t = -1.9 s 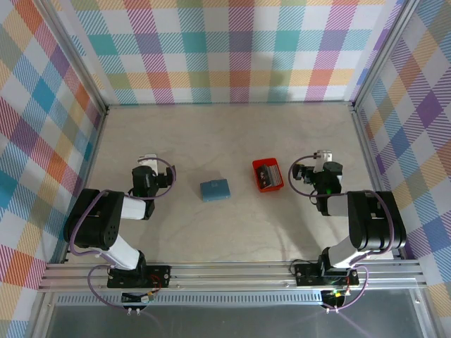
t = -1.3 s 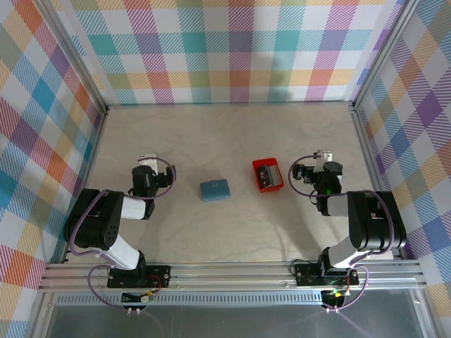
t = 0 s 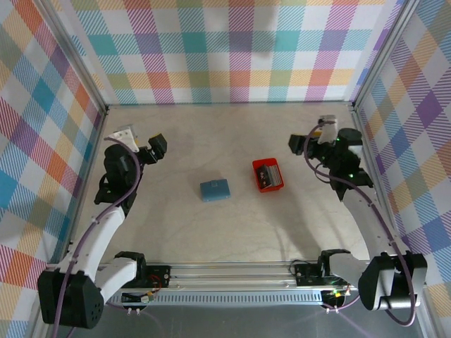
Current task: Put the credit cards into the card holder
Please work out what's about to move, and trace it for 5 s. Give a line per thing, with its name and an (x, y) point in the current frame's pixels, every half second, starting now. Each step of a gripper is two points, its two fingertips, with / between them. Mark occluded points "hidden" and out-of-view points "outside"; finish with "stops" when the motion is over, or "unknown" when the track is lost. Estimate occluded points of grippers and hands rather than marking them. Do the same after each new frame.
blue card holder: (215, 190) (215, 190) (215, 190) (214, 190) (213, 189) (219, 171) (214, 153) (214, 151) (210, 150) (206, 150) (205, 154)
robot's left gripper: (136, 140)/(159, 135) (166, 185)/(178, 175) (172, 195)/(183, 184) (173, 199)/(184, 188) (173, 198)/(184, 187) (171, 181)/(178, 170) (177, 159)/(179, 142) (199, 156)/(199, 137) (201, 163)/(202, 143) (197, 168)/(194, 148) (199, 158)/(197, 149)
robot's right gripper: (292, 136)/(310, 134) (233, 181)/(243, 180) (225, 188)/(235, 188) (226, 191)/(233, 191) (226, 190)/(226, 190) (228, 170)/(228, 170) (230, 152)/(230, 152) (224, 153)/(224, 153) (221, 151)/(221, 151) (218, 152)/(218, 152) (219, 158)/(219, 158)

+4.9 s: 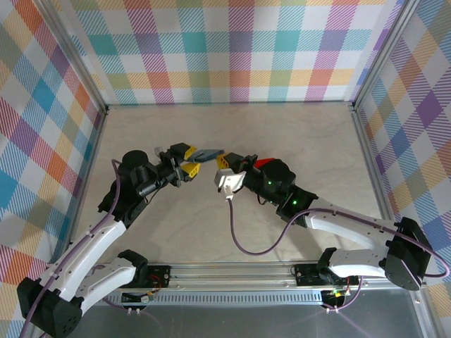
blue card holder: (205, 155) (205, 150) (210, 142) (220, 149) (223, 154) (225, 159) (227, 168) (222, 182) (214, 168) (208, 148) (209, 133)
robot's left gripper: (198, 161)/(196, 148) (196, 150)/(195, 148) (203, 138)/(204, 138) (214, 144)/(214, 144) (215, 146)/(216, 147) (199, 147)/(208, 151) (199, 151)/(207, 163) (211, 166)/(216, 182) (213, 179)/(213, 180) (198, 143)/(199, 143) (202, 135)/(203, 134)
robot's right gripper: (219, 157)/(219, 157) (228, 170)/(236, 149) (239, 153)/(245, 147) (231, 155)/(233, 154) (230, 157)/(230, 157) (232, 161)/(232, 161) (239, 173)/(239, 172) (233, 184)/(233, 183) (235, 174)/(238, 160) (244, 151)/(248, 152) (226, 147)/(227, 152)

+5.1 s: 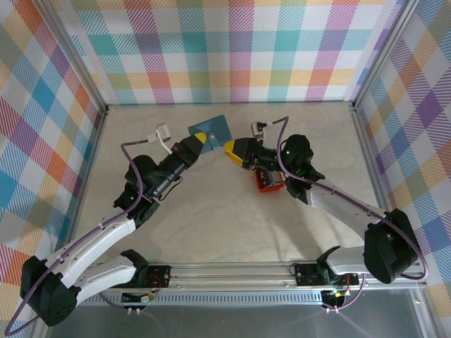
blue card holder: (211, 134) (211, 136) (212, 156) (208, 166) (204, 165) (202, 159) (201, 158) (200, 160) (199, 161) (203, 162) (206, 163)
robot's left gripper: (203, 135)/(204, 135) (198, 142)/(203, 138) (188, 141)/(193, 142) (199, 157)/(199, 161) (204, 166)/(204, 166) (200, 160)/(200, 160) (199, 159)/(199, 160) (199, 161)/(200, 161) (198, 162)/(199, 162) (201, 163)/(202, 163) (203, 164)/(204, 164)
robot's right gripper: (225, 146)/(226, 150) (226, 139)/(226, 139) (227, 154)/(227, 154) (222, 166)/(222, 166) (220, 161)/(223, 157) (220, 161)/(228, 159) (204, 158)/(214, 157) (203, 157)/(209, 157) (217, 160)/(217, 160) (225, 165)/(233, 165) (226, 168)/(226, 168)

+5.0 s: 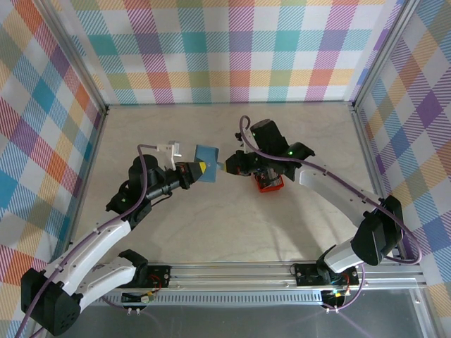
blue card holder: (206, 163) (208, 178) (212, 185) (214, 187) (215, 189) (219, 191) stops
robot's left gripper: (203, 164)/(204, 164) (206, 180)/(207, 180) (208, 186)/(209, 186) (211, 188)/(212, 188) (212, 189)/(212, 189) (203, 190)/(213, 187) (194, 189)/(206, 186) (191, 194)/(204, 191) (192, 191)/(205, 189) stops
robot's right gripper: (226, 168)/(226, 168) (230, 181)/(230, 181) (232, 188)/(232, 188) (234, 188)/(234, 188) (234, 189)/(234, 189) (236, 191)/(236, 191) (235, 190)/(241, 189) (237, 192)/(244, 191) (237, 192)/(245, 190) (236, 185)/(244, 185) (227, 183)/(233, 183)

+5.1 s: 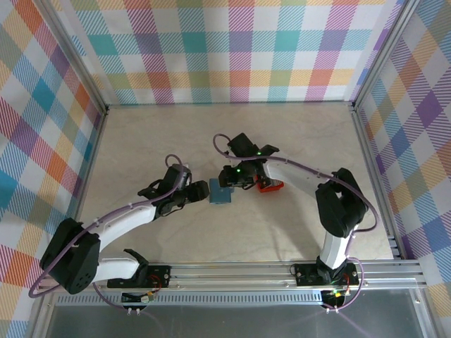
robot's left gripper: (192, 191)/(205, 188) (192, 194)/(204, 191) (201, 197)/(206, 196) (205, 197)/(207, 197) (206, 197)/(208, 197) (207, 197)/(208, 197) (207, 197)/(208, 197) (207, 197)/(209, 197) (208, 197)/(209, 197) (208, 197)/(209, 197) (199, 189)/(202, 188)
robot's right gripper: (223, 185)/(229, 184) (222, 189)/(229, 188) (225, 187)/(232, 188) (225, 189)/(232, 190) (225, 190)/(232, 190) (224, 190)/(230, 190) (224, 189)/(228, 190) (221, 186)/(225, 186) (220, 187)/(226, 188) (220, 187)/(225, 188) (215, 186)/(220, 187)

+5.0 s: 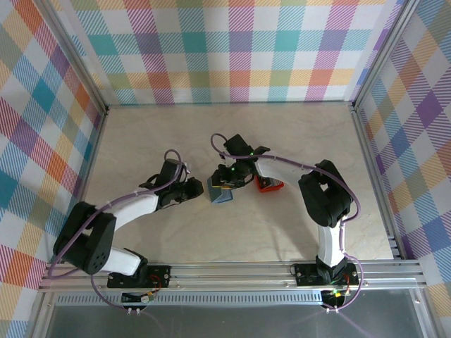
blue card holder: (220, 189) (216, 191) (210, 192) (207, 191) (209, 191) (207, 191) (203, 190) stops
robot's left gripper: (198, 189)/(201, 188) (179, 195)/(183, 194) (176, 201)/(180, 200) (176, 203)/(180, 201) (177, 204)/(180, 202) (175, 204)/(179, 202) (173, 204)/(177, 202) (174, 201)/(177, 199) (174, 202)/(178, 200) (173, 203)/(177, 201) (175, 202)/(181, 199)
robot's right gripper: (214, 186)/(220, 186) (198, 188)/(205, 189) (190, 189)/(202, 189) (187, 191)/(201, 191) (188, 190)/(202, 189) (185, 185)/(198, 184) (178, 184)/(190, 184) (180, 186)/(192, 187) (181, 186)/(192, 187) (182, 188)/(192, 188) (185, 186)/(196, 187)

